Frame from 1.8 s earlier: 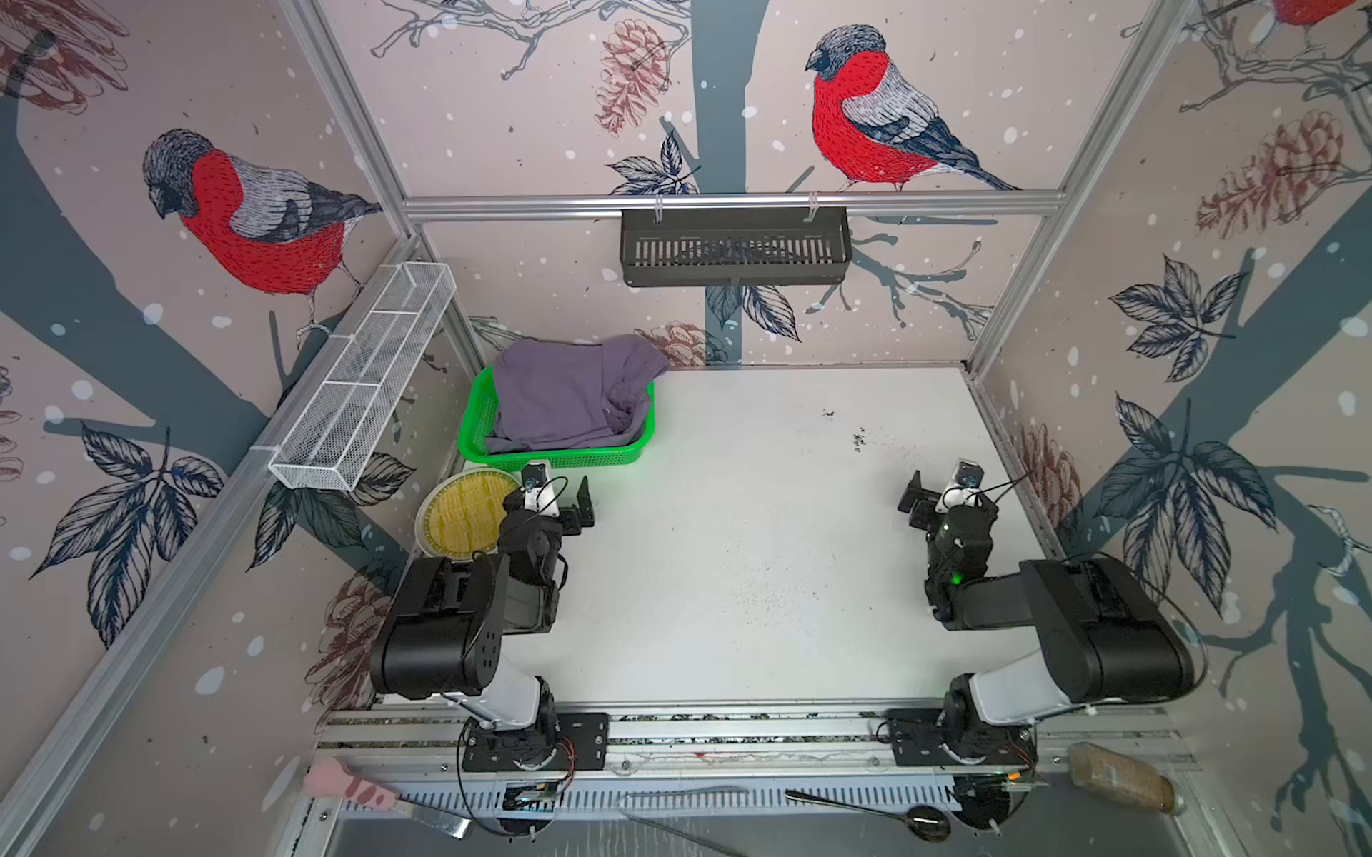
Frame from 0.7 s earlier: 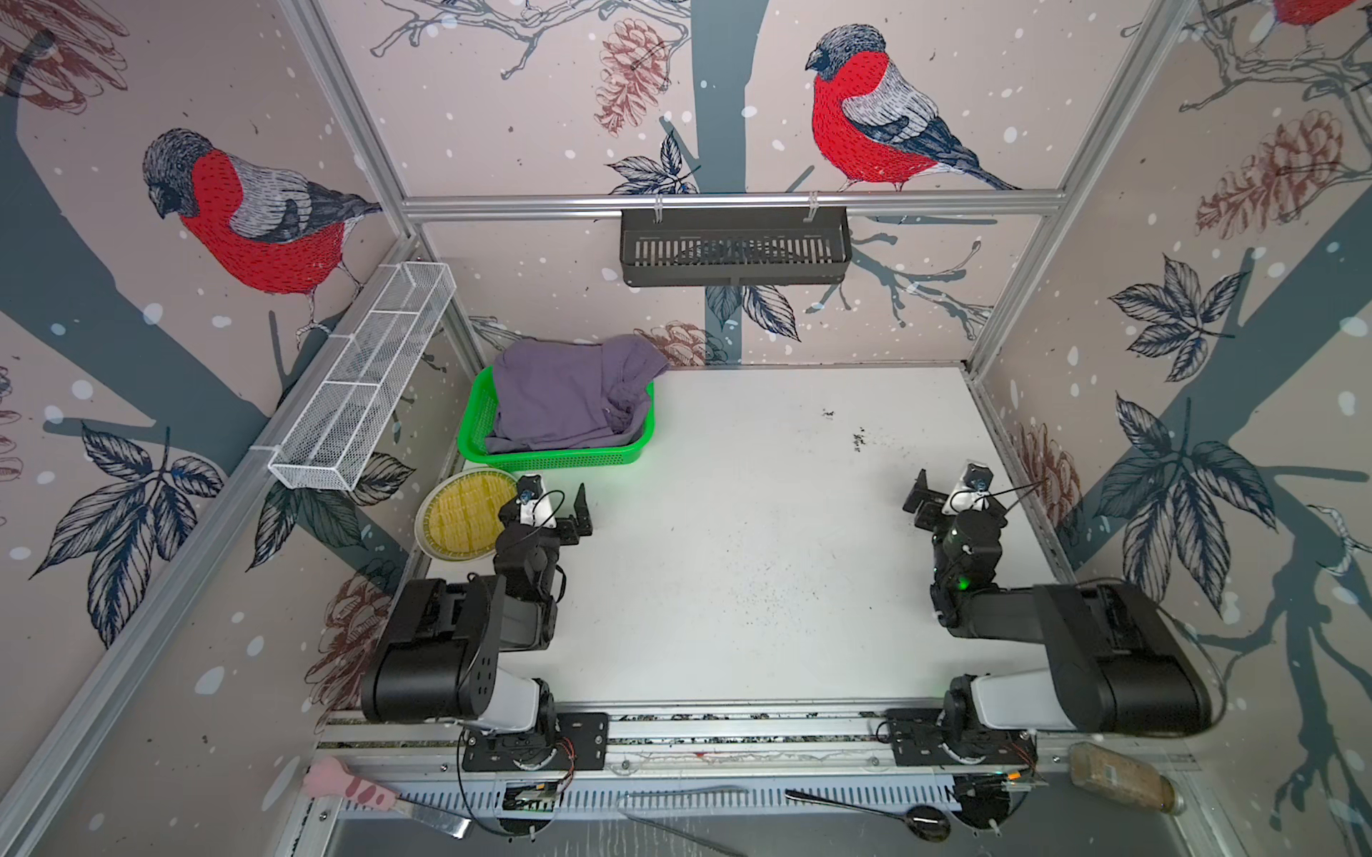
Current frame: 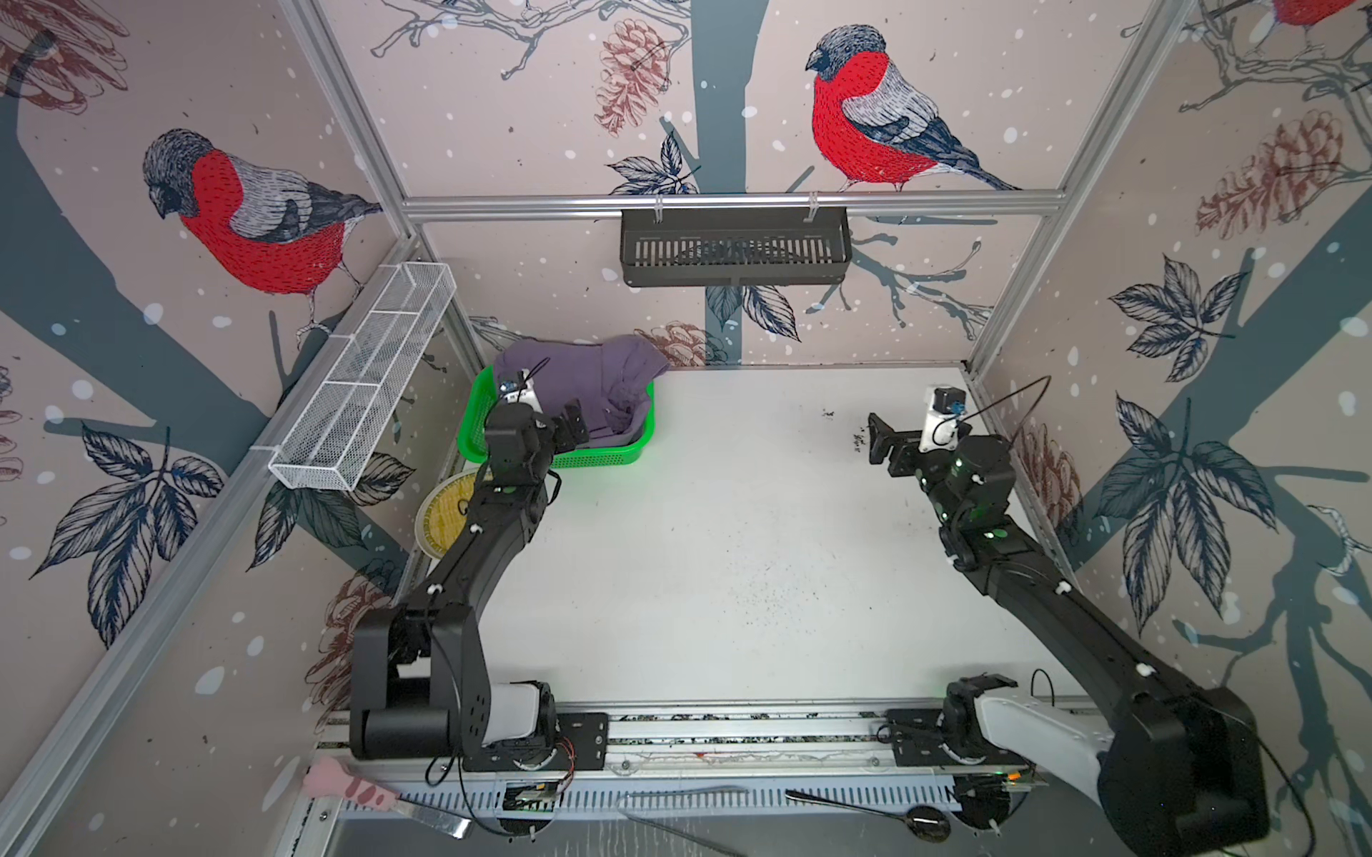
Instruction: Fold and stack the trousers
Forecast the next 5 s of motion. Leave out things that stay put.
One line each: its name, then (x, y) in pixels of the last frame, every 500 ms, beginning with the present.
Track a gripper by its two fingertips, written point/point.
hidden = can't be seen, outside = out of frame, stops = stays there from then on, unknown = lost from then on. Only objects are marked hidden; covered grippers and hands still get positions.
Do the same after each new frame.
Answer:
purple trousers: (572, 394) (572, 394) (572, 394) (572, 394) (569, 393) (581, 366) (625, 403) (687, 485) (749, 566) (761, 583) (761, 583)
robot's left gripper: (526, 413)/(576, 401) (562, 386)/(605, 382) (592, 393)/(630, 389) (591, 404)/(624, 401) (598, 395)/(602, 395) (571, 315)/(576, 314) (622, 252)/(629, 253) (747, 400)/(752, 403) (786, 525)/(815, 538) (759, 527)/(795, 545) (725, 586)/(764, 603)
robot's right gripper: (872, 416)/(927, 413) (828, 426)/(878, 416) (827, 437)/(875, 428) (823, 444)/(870, 435) (824, 444)/(871, 437) (824, 441)/(870, 434) (835, 438)/(881, 436) (895, 434)/(942, 441) (889, 461)/(929, 472) (865, 524)/(902, 545) (845, 600)/(885, 625)

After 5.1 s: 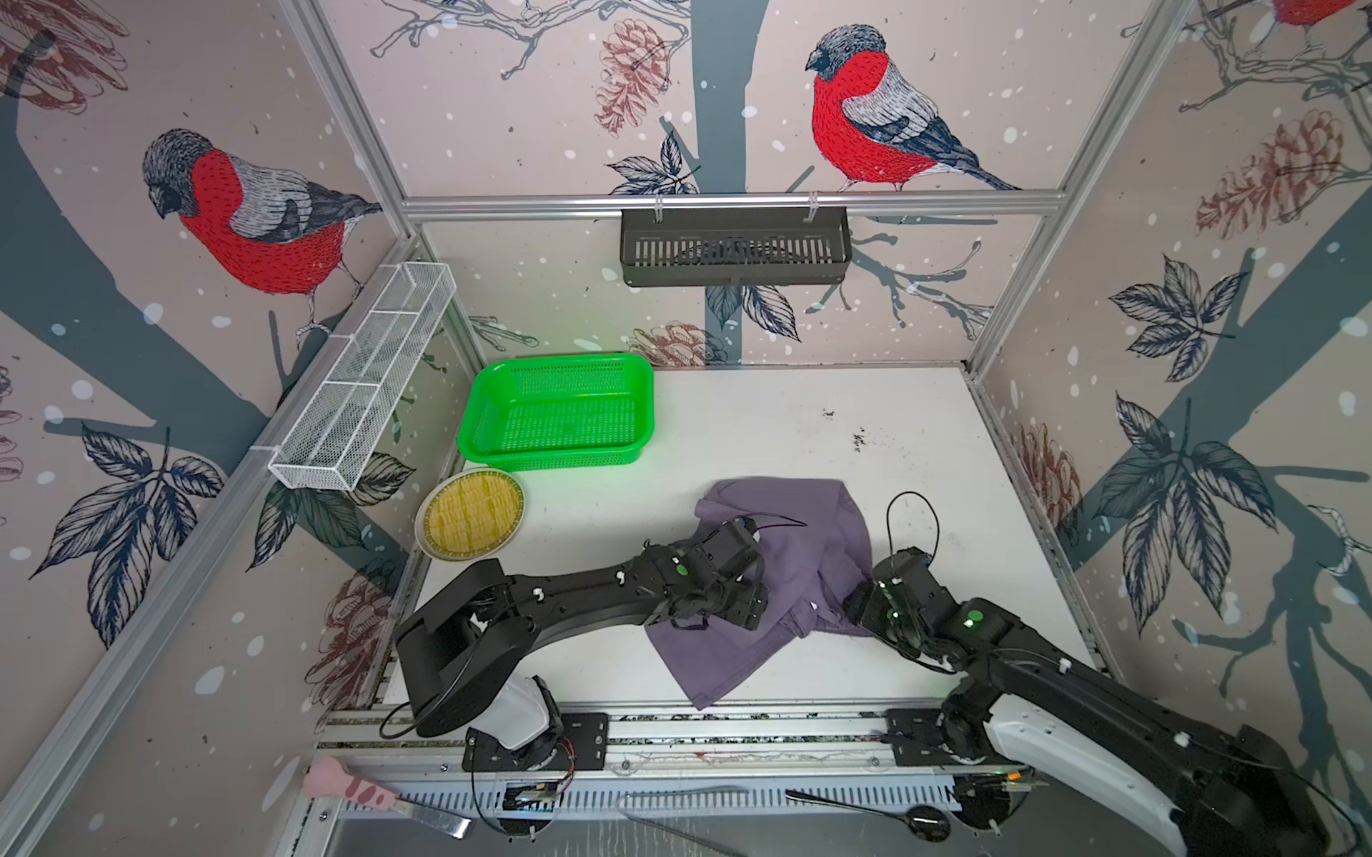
purple trousers: (761, 583) (763, 578) (777, 548) (785, 482) (798, 533) (802, 536) (802, 536) (802, 536) (804, 535) (813, 530) (804, 521)
robot's left gripper: (727, 589)/(765, 605) (735, 586)/(737, 587) (662, 505)/(664, 505) (572, 467)/(574, 466) (644, 502)/(646, 502) (663, 483)/(686, 485) (616, 521)/(652, 526) (628, 566)/(655, 569) (635, 547)/(636, 547) (594, 490)/(595, 490) (545, 490)/(546, 490)
robot's right gripper: (845, 604)/(880, 625) (869, 587)/(873, 589) (941, 515)/(945, 517) (990, 420)/(994, 422) (1000, 431)/(1005, 432) (962, 458)/(967, 459) (962, 452)/(968, 453) (958, 451)/(963, 452) (956, 450)/(960, 451) (983, 425)/(988, 426) (1037, 391)/(1042, 392)

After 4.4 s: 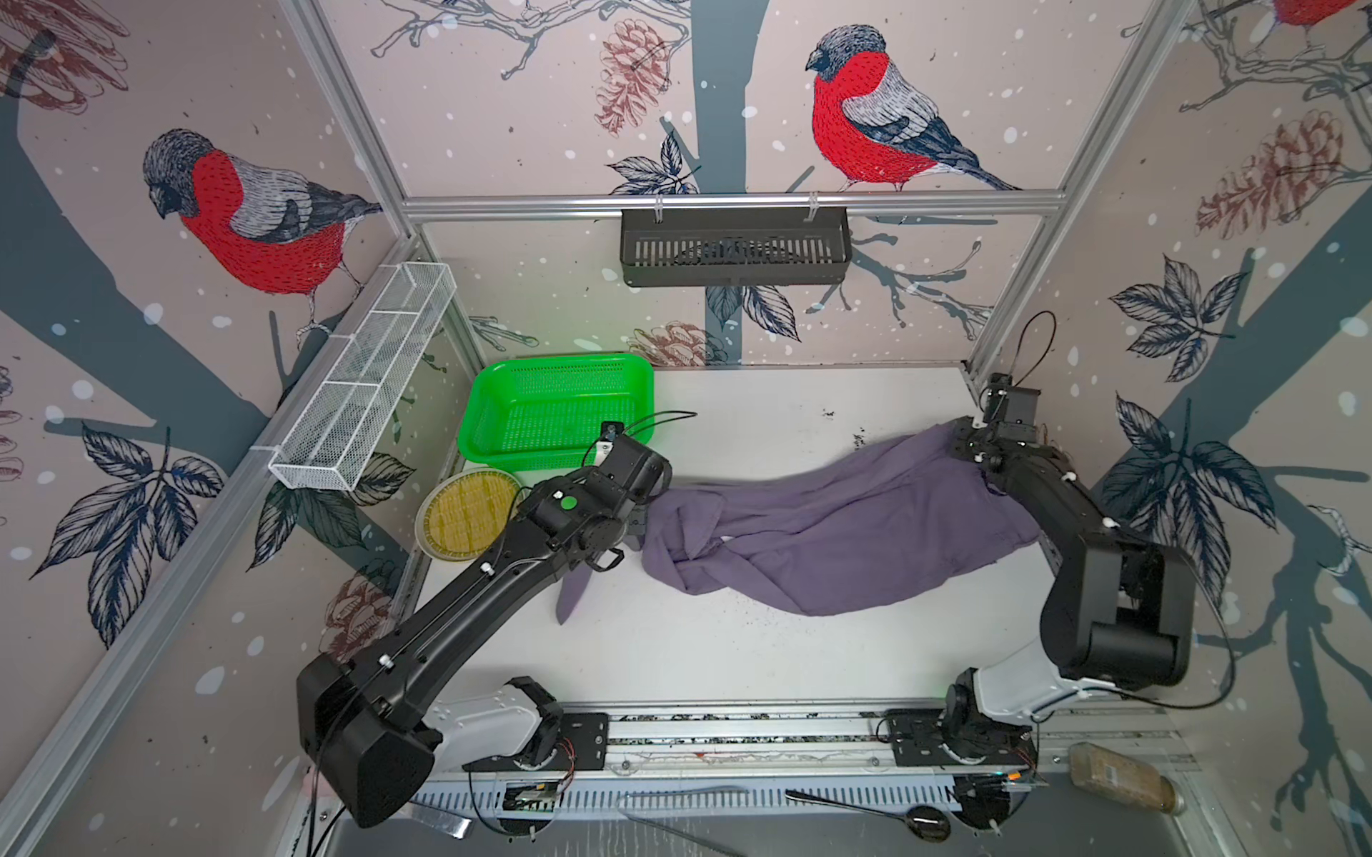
purple trousers: (815, 531) (805, 523) (796, 515) (789, 507) stops
robot's left gripper: (611, 498)/(612, 498) (540, 485)/(541, 485) (597, 474)/(598, 474) (605, 465)/(606, 465) (597, 463)/(599, 463) (590, 462)/(597, 463) (578, 467)/(609, 469) (597, 529)/(628, 528) (605, 537)/(616, 537) (617, 523)/(627, 524) (612, 539)/(623, 540)
robot's right gripper: (970, 436)/(975, 437) (1036, 394)/(1042, 396) (994, 401)/(999, 402) (969, 418)/(973, 418) (946, 410)/(970, 411) (968, 443)/(1004, 451) (965, 474)/(1007, 491) (959, 490)/(999, 510) (964, 501)/(1003, 522) stops

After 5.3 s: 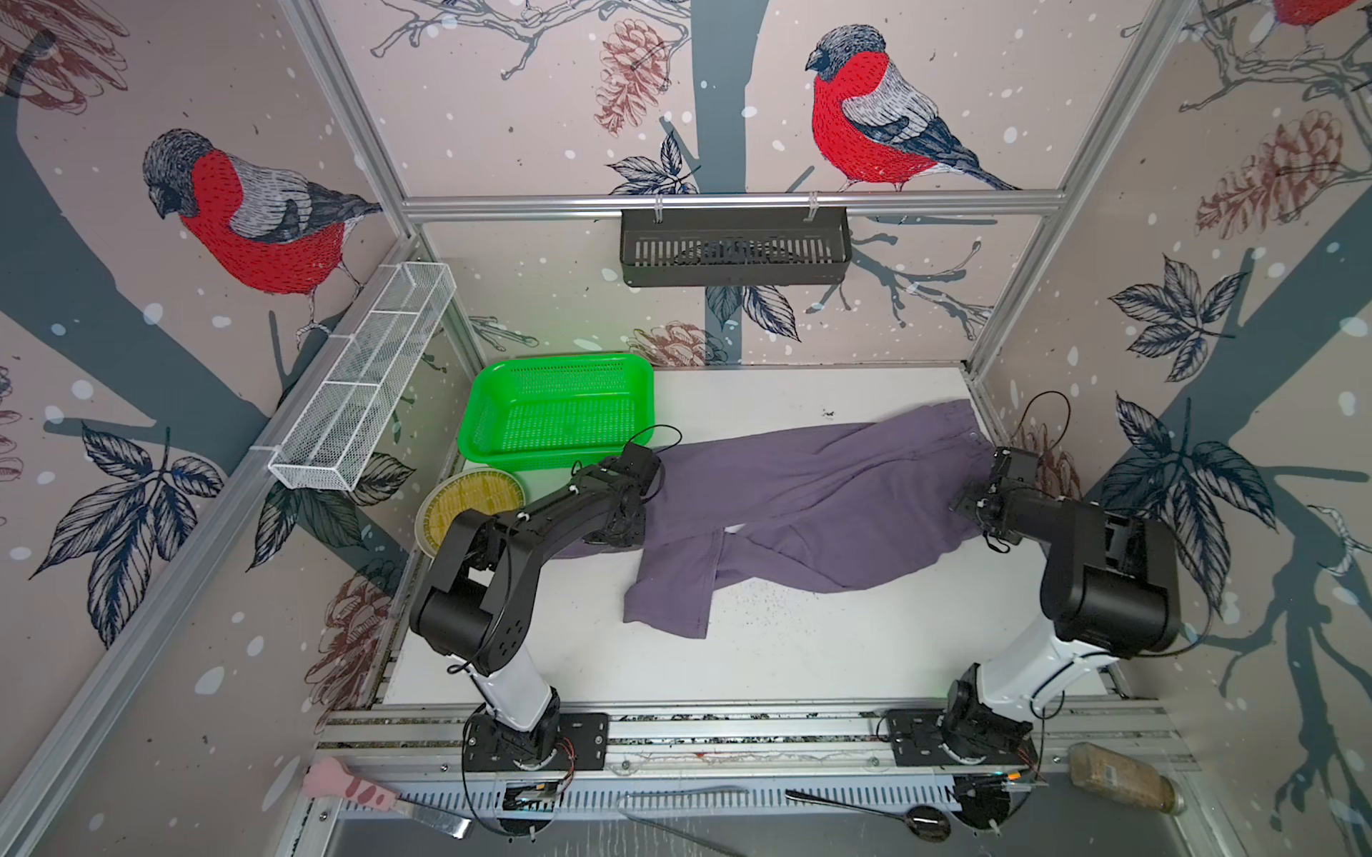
robot's left gripper: (612, 535)/(613, 535) (546, 493)/(547, 493) (523, 468)/(528, 470) (520, 459)/(548, 462) (575, 534)/(604, 531) (589, 542)/(613, 539) (606, 558)/(629, 555) (604, 569)/(627, 564) (567, 517)/(590, 509) (540, 528)/(553, 521) (538, 535)/(549, 529)
robot's right gripper: (966, 502)/(1004, 523) (967, 503)/(1006, 523) (969, 504)/(1008, 525) (970, 494)/(1010, 514) (886, 461)/(926, 472) (815, 489)/(853, 491) (821, 496)/(860, 499) (824, 493)/(863, 494) stops

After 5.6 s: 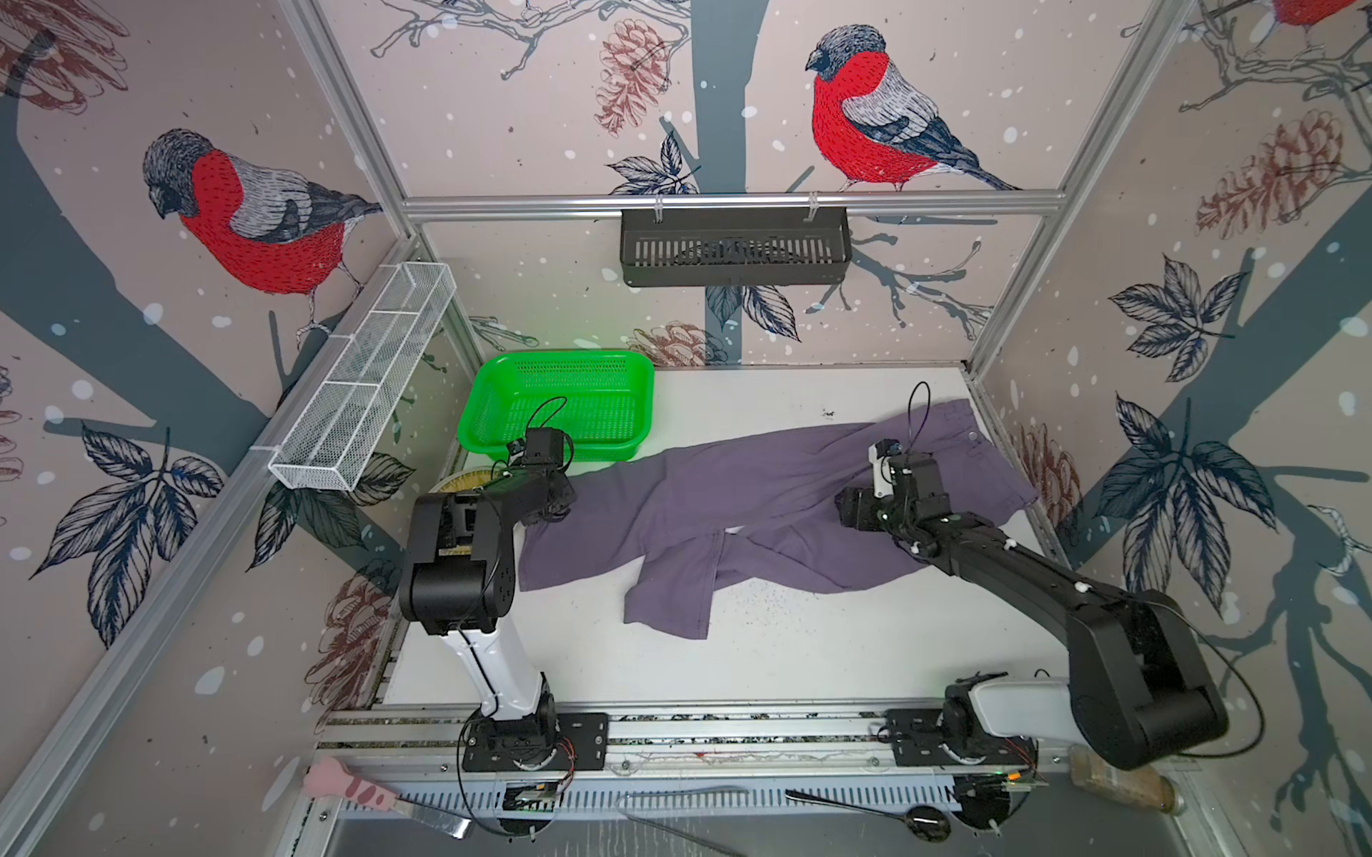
robot's left gripper: (540, 506)/(552, 500) (548, 495)/(563, 490) (544, 480)/(561, 474) (577, 512)/(606, 500) (591, 513)/(621, 503) (592, 524)/(622, 514) (595, 524)/(625, 514) (592, 521)/(622, 512) (598, 538)/(629, 529) stops
robot's right gripper: (837, 499)/(876, 501) (847, 499)/(885, 503) (856, 492)/(894, 497) (850, 457)/(887, 463) (872, 402)/(906, 412) (870, 420)/(900, 428) (880, 433)/(911, 444) (883, 417)/(909, 427) (878, 412)/(901, 418) (888, 411)/(889, 412) (899, 381)/(901, 382)

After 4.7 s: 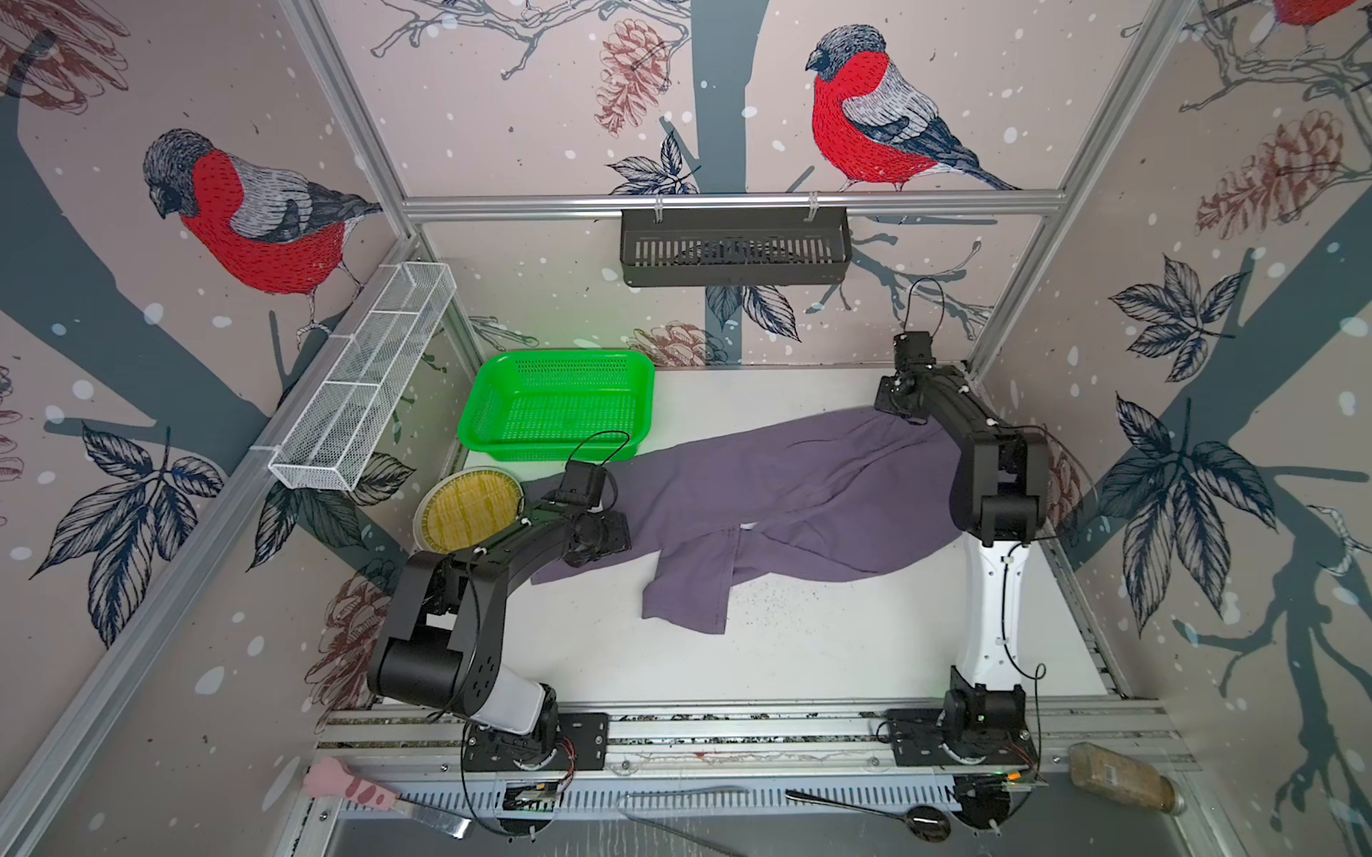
robot's left gripper: (597, 547)/(628, 538) (595, 547)/(627, 538) (598, 539)/(631, 531) (642, 551)/(679, 549) (684, 602)/(723, 608) (710, 588)/(749, 596) (728, 611)/(749, 617) (734, 612)/(736, 612) (638, 568)/(640, 568) (542, 576)/(543, 575) (525, 591)/(526, 589)
robot's right gripper: (894, 403)/(896, 404) (876, 384)/(881, 386) (896, 363)/(920, 373) (958, 466)/(990, 486) (950, 473)/(980, 493) (958, 484)/(964, 488) (969, 501)/(973, 504) (973, 496)/(977, 499) (983, 502)/(988, 505) (996, 500)/(1001, 505) (1010, 508)/(1015, 513)

